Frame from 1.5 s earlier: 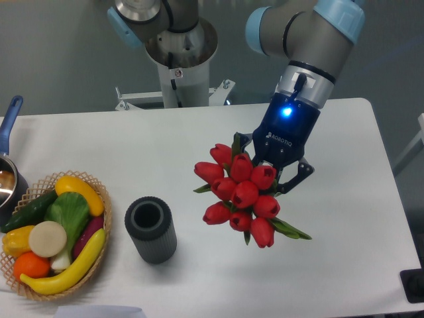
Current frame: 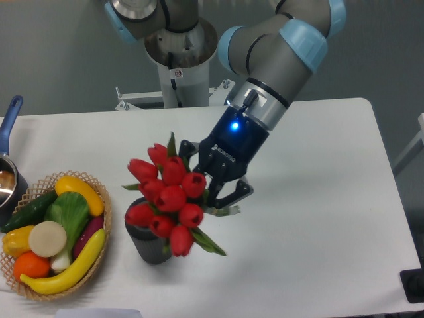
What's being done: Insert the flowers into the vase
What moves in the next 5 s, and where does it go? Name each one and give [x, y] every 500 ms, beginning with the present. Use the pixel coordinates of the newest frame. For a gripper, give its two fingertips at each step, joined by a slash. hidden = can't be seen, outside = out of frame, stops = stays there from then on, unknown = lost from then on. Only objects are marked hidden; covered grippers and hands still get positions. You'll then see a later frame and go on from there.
red tulip bouquet: [172, 199] [143, 155] [124, 128] [119, 139] [121, 156] [125, 172] [123, 182] [128, 187] [134, 192] [138, 198] [141, 201]
gripper: [189, 222]/[174, 210] [150, 191]/[137, 175] [127, 165]/[116, 149] [115, 176]/[105, 158] [121, 189]/[111, 171] [125, 201]/[115, 184] [123, 208]/[114, 190] [128, 211]/[119, 194] [138, 215]/[129, 199] [142, 220]/[131, 202] [148, 227]/[131, 199]

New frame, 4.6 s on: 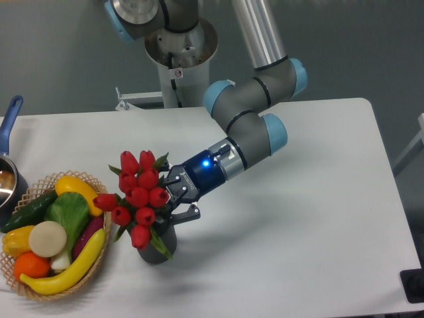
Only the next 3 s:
red tulip bouquet: [139, 199] [140, 201] [132, 202] [131, 200] stops
gripper: [144, 223]/[132, 202] [151, 228]/[132, 196] [157, 232]/[136, 197] [174, 228]/[151, 195] [241, 193]/[209, 170] [321, 145]/[277, 135] [325, 125]/[292, 110]

